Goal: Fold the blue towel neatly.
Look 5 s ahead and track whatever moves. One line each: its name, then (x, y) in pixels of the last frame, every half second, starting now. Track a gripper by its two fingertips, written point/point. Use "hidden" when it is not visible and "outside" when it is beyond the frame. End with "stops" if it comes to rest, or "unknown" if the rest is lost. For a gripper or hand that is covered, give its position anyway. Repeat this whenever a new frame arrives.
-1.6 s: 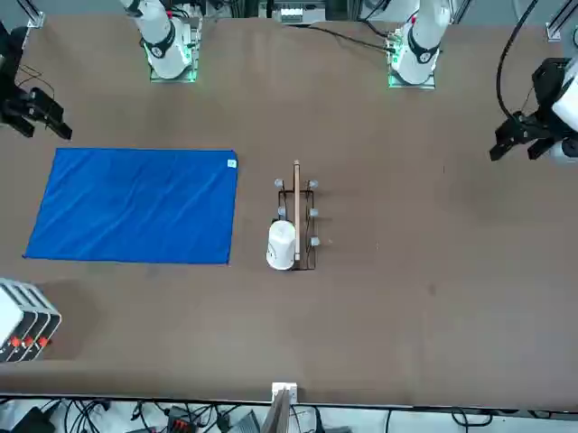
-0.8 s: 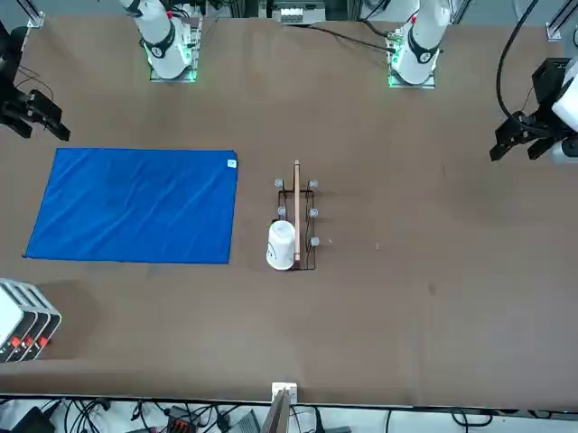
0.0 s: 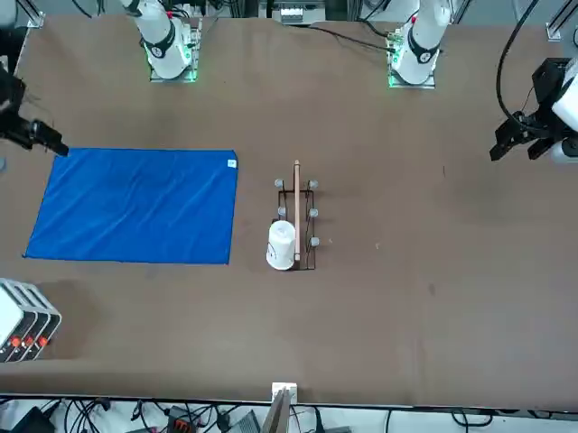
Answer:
left gripper: (67, 154)/(30, 148) (61, 170)/(41, 168) (57, 172)/(46, 173) (54, 160)/(45, 161) (53, 151)/(45, 151) (59, 151)/(51, 151) (63, 152)/(55, 152) stops

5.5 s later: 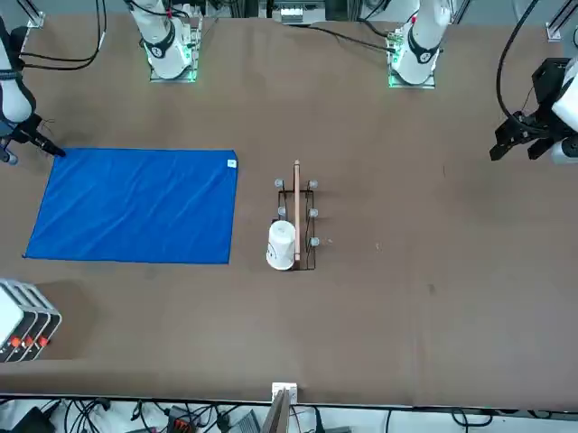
blue towel: (136, 206) (136, 206) (136, 206) (136, 206) (136, 206) (136, 207) (135, 205) (138, 207) (144, 209) (155, 210) (162, 211)
left gripper: (65, 153)/(59, 154) (66, 154)/(60, 155) (66, 154)/(61, 155) (64, 153)/(61, 154) (62, 153)/(61, 155) (63, 155)/(61, 157) (54, 149)/(52, 151) (62, 156)/(61, 158) (82, 164)/(80, 166) (113, 166)/(111, 168) (138, 167)/(136, 169)

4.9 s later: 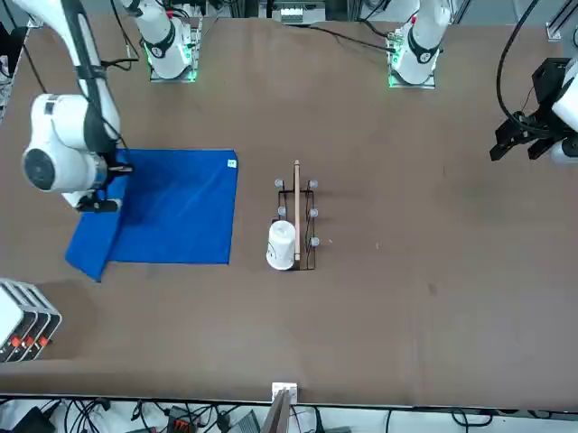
blue towel: (161, 211) (166, 211) (171, 208) (174, 207) (177, 207) (180, 206) (183, 206) stops
left gripper: (134, 168)/(132, 170) (151, 164)/(149, 166) (169, 155)/(167, 157) (186, 151)/(184, 152) (202, 146)/(201, 148) (217, 140)/(215, 142) (227, 137)/(225, 139) (235, 138)/(234, 140) (241, 141)/(239, 143) (246, 144)/(244, 146) (249, 146)/(247, 148)

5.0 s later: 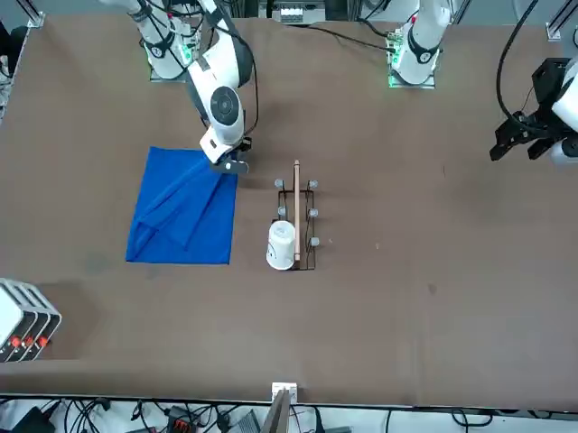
left gripper: (249, 146)/(247, 148) (254, 146)/(252, 148) (255, 147)/(249, 148) (254, 151)/(244, 151) (236, 175)/(225, 176) (210, 209)/(199, 206) (197, 230)/(187, 225) (187, 247)/(181, 240) (182, 253)/(178, 245) (185, 256)/(180, 248) (186, 258)/(182, 250)

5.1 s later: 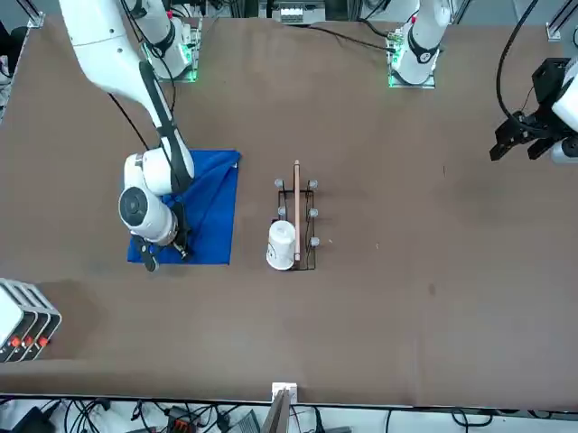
left gripper: (187, 258)/(182, 250) (190, 258)/(185, 250) (187, 257)/(185, 251) (188, 256)/(186, 254) (188, 257)/(186, 255) (187, 259)/(185, 257) (192, 261)/(191, 259) (198, 263)/(196, 262) (209, 265)/(207, 263) (219, 263)/(218, 261) (230, 261)/(228, 259)

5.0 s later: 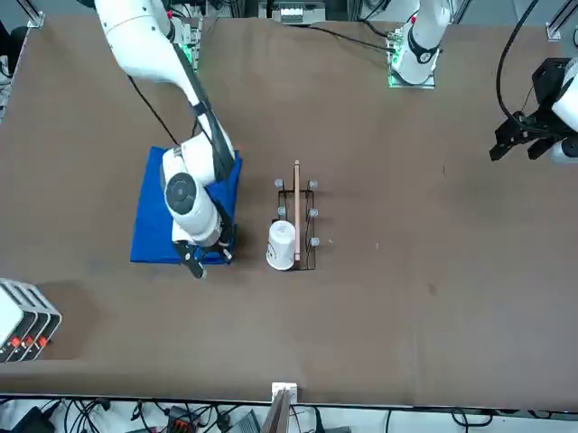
left gripper: (230, 261)/(228, 259) (229, 265)/(227, 263) (228, 271)/(226, 270) (229, 274)/(227, 272) (232, 277)/(228, 272) (226, 275)/(218, 266) (211, 262)/(201, 254) (166, 228)/(141, 222) (121, 194)/(82, 190) (102, 167)/(63, 164) (92, 153)/(53, 152)

